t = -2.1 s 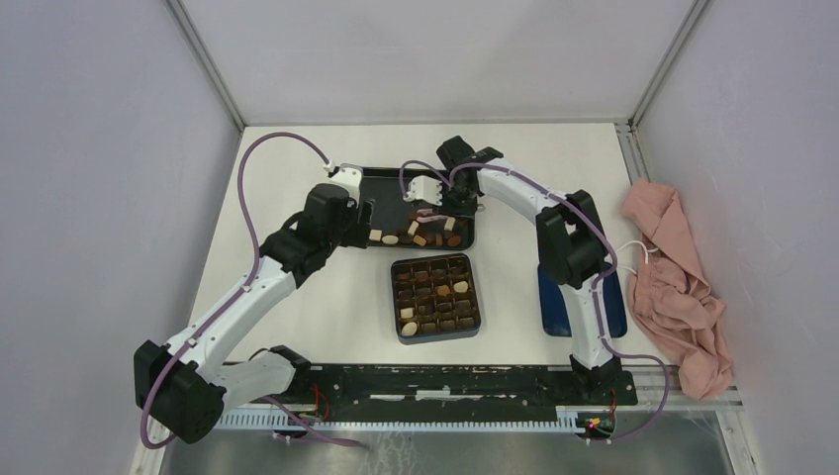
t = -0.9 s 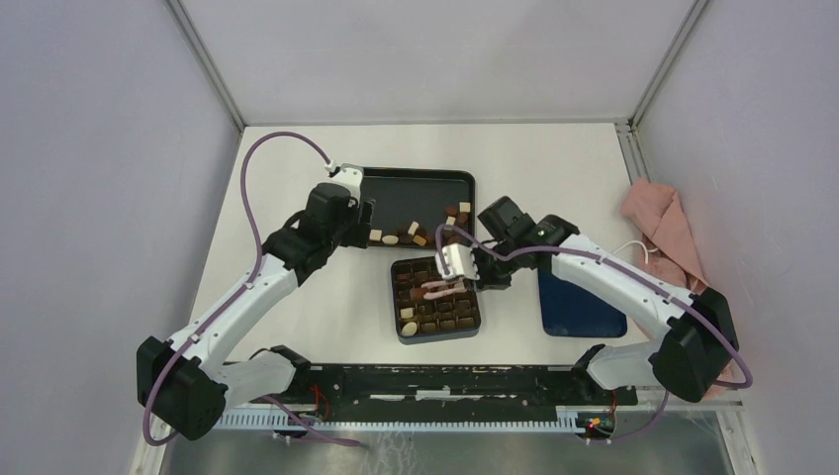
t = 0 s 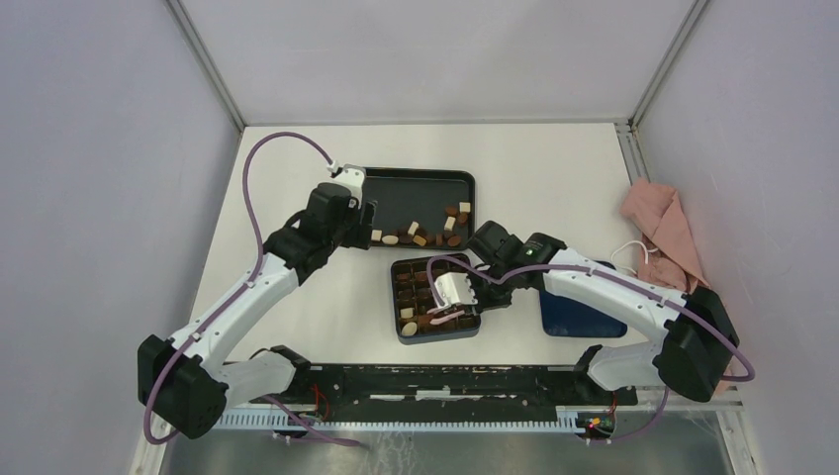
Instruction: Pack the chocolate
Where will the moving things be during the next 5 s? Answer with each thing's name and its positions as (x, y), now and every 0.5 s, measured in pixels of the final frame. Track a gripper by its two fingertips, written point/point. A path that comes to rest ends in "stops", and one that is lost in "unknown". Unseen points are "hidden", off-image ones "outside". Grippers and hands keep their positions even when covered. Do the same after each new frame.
pink-tipped tongs: (461, 308) (471, 284) (472, 285) (472, 290) (472, 298) (466, 303) (461, 310) (458, 312) (455, 312) (454, 304) (454, 240)
brown chocolate piece: (422, 320) (430, 290) (431, 292) (432, 297) (431, 307) (426, 314) (423, 323) (422, 327) stops
robot's left gripper: (338, 221)/(368, 229) (375, 270)/(392, 269) (387, 295)/(400, 295) (399, 289)/(399, 289) (391, 274)/(391, 274) (395, 279)/(395, 279) (394, 287)/(397, 287) (381, 283)/(399, 284) (362, 256)/(388, 259) (353, 251)/(381, 255) (319, 222)/(357, 220)
robot's right gripper: (480, 308)/(477, 300) (488, 289)/(486, 280) (488, 291)/(487, 283) (488, 295)/(486, 287) (490, 299)/(487, 290) (480, 303)/(476, 295) (480, 307)/(477, 299) (476, 312)/(472, 304) (470, 309)/(466, 302) (468, 310)/(463, 299) (473, 241)/(471, 230)

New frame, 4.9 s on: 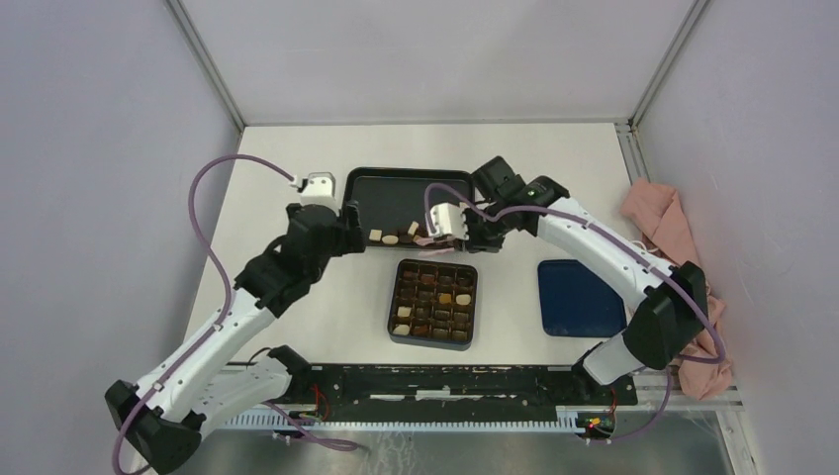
pink-tipped tongs: (454, 243) (459, 224) (458, 220) (455, 223) (450, 222) (451, 219) (453, 226) (462, 287) (468, 310) (468, 310) (467, 288)
dark chocolate piece: (422, 232) (422, 232) (422, 232) (422, 232) (420, 229) (419, 225) (416, 230) (428, 293) (437, 321) (438, 326) (440, 332)
robot's right gripper: (470, 251)/(468, 239) (481, 236)/(480, 226) (468, 226)/(467, 217) (464, 230)/(463, 221) (460, 229)/(460, 221) (461, 229)/(460, 222) (462, 227)/(462, 220) (479, 300)/(476, 292) (485, 310)/(481, 303) stops

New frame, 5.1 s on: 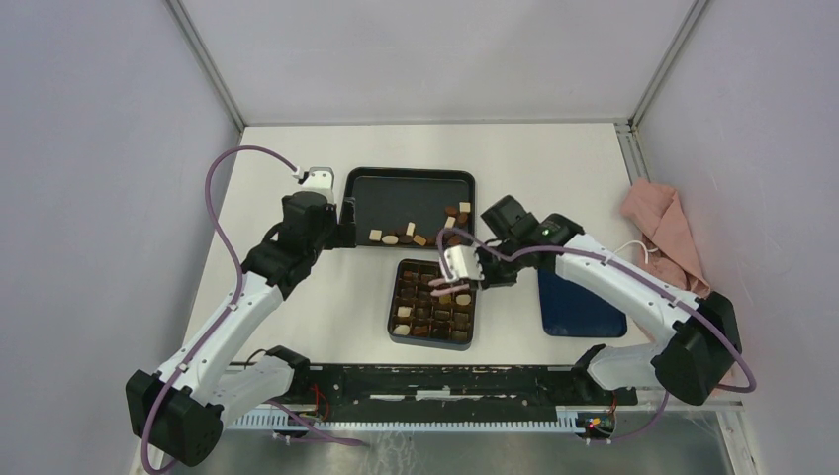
pink-tipped tongs: (467, 282) (456, 225) (474, 218) (487, 217) (484, 215) (480, 213) (483, 215) (481, 216) stops
robot's right gripper: (482, 285)/(479, 275) (467, 226)/(466, 217) (488, 223)/(487, 214) (500, 224)/(499, 214) (495, 222)/(495, 213) stops

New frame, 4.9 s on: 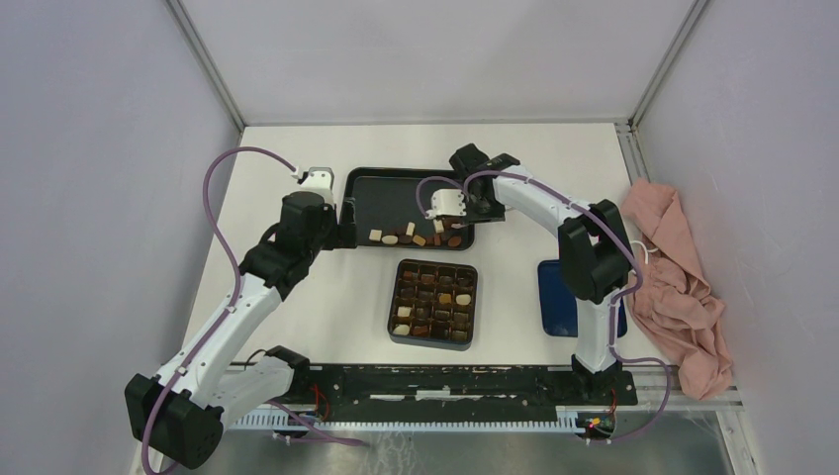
pink-tipped tongs: (477, 218) (475, 219) (473, 220) (473, 219) (474, 215) (475, 205) (470, 268) (492, 308) (490, 317) (489, 306) (489, 259)
brown chocolate piece: (448, 226) (448, 226) (447, 226) (447, 226) (445, 222) (438, 210) (430, 274) (456, 319) (456, 328) (457, 333) (458, 335)
robot's left gripper: (314, 224)/(352, 225) (314, 224)/(352, 225) (314, 224)/(352, 225) (316, 224)/(353, 226) (316, 224)/(353, 226) (316, 224)/(353, 226) (316, 224)/(353, 226) (317, 226)/(354, 228) (317, 226)/(354, 228) (317, 226)/(354, 228) (333, 228)/(369, 232)
robot's right gripper: (497, 218)/(495, 207) (495, 221)/(494, 210) (491, 219)/(489, 209) (493, 220)/(491, 210) (491, 221)/(490, 213) (487, 210)/(486, 201) (488, 267)/(485, 257) (511, 312)/(508, 303) (508, 318)/(504, 309) (509, 321)/(503, 308) (498, 285)/(497, 276)

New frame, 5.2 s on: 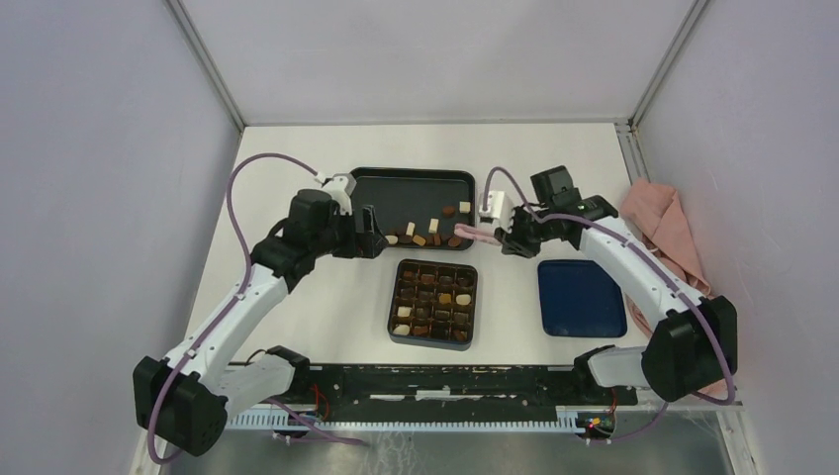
pink-tipped tongs: (489, 237) (501, 224) (501, 224) (501, 224) (506, 223) (513, 221) (520, 220) (530, 221) (537, 211) (538, 199) (536, 200)
dark chocolate piece: (440, 333) (440, 333) (440, 333) (440, 333) (437, 334) (432, 334) (434, 338) (445, 331) (453, 322) stops
brown chocolate piece: (459, 336) (459, 336) (459, 336) (459, 336) (455, 339) (450, 342) (453, 345) (465, 333) (473, 320) stops
robot's left gripper: (356, 240)/(386, 242) (383, 294)/(404, 296) (388, 289)/(404, 291) (394, 289)/(399, 289) (397, 285)/(397, 285) (403, 273)/(403, 273) (403, 277)/(403, 277) (400, 288)/(400, 288) (399, 281)/(409, 278) (396, 252)/(421, 250) (407, 245)/(431, 247)
robot's right gripper: (502, 250)/(504, 243) (505, 241)/(508, 235) (504, 243)/(507, 237) (504, 243)/(507, 237) (504, 243)/(506, 237) (516, 238)/(519, 233) (516, 237)/(520, 232) (527, 235)/(531, 231) (534, 222)/(540, 220) (535, 212)/(544, 210) (530, 211)/(549, 206)

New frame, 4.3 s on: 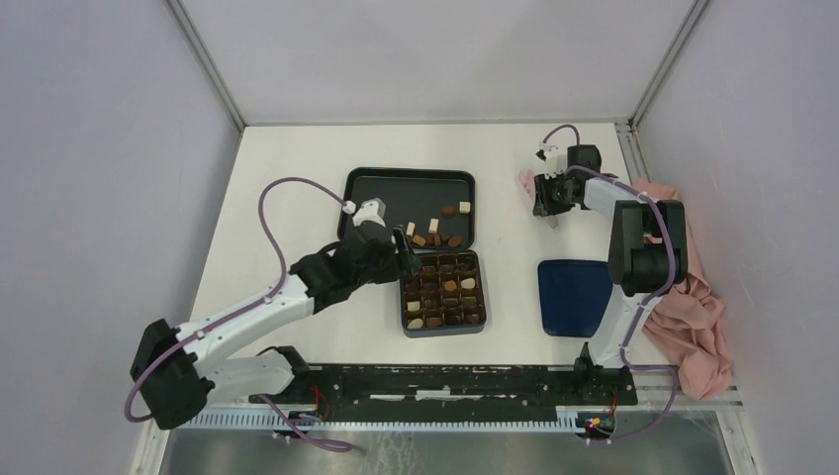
dark blue lid: (582, 298) (582, 298) (582, 298) (582, 298) (582, 297) (581, 294) (567, 277) (559, 266) (550, 254) (521, 231) (492, 235)
robot's left gripper: (395, 265)/(419, 260) (405, 245)/(429, 245) (411, 239)/(437, 245) (415, 232)/(440, 239) (411, 234)/(437, 241) (404, 233)/(430, 240) (404, 233)/(430, 240) (408, 237)/(434, 246) (407, 231)/(432, 259) (444, 226)/(454, 269) (470, 220)/(471, 259)
robot's right gripper: (535, 212)/(543, 210) (530, 211)/(547, 207) (537, 205)/(562, 188) (532, 255)/(548, 241) (533, 286)/(543, 279) (532, 288)/(535, 286) (536, 290)/(538, 288) (541, 287)/(541, 287) (533, 259)/(533, 259) (510, 249)/(510, 249) (493, 259)/(493, 259)

